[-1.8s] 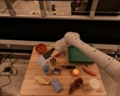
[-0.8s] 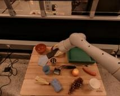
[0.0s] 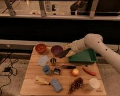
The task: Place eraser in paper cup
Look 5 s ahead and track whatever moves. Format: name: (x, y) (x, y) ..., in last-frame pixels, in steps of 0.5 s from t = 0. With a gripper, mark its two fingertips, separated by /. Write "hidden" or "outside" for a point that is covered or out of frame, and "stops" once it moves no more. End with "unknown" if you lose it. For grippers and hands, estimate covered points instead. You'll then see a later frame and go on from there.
black eraser: (65, 53) (68, 54) (69, 55) (72, 55) (80, 53) (81, 54) (84, 53) (89, 55) (93, 60) (98, 64) (100, 66)
robot's right gripper: (66, 50)/(66, 49) (69, 51)/(69, 49) (69, 51)/(69, 50) (73, 52)/(73, 51) (82, 50)/(82, 49) (83, 50)/(83, 49) (85, 50)/(85, 49) (92, 52)/(92, 50) (96, 57)/(96, 55) (102, 62)/(101, 60) (101, 61)/(101, 60)

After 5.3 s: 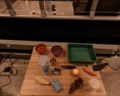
black eraser: (100, 67) (103, 76) (105, 84) (101, 89) (95, 88) (92, 86) (90, 81) (93, 80) (95, 80) (95, 82) (95, 82)
robot's right gripper: (103, 64)/(103, 63) (107, 71)/(107, 70) (109, 80)/(108, 79) (103, 84)/(102, 83) (98, 84)/(97, 82) (94, 82)/(93, 80) (92, 77)/(91, 75) (95, 74)/(95, 73) (97, 76)/(97, 75) (97, 78)/(96, 76) (97, 78)/(96, 77)

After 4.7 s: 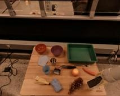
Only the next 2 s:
robot's right gripper: (97, 78)/(96, 77) (97, 80)/(96, 75) (100, 85)/(94, 71) (98, 82)/(95, 74) (99, 84)/(94, 71)

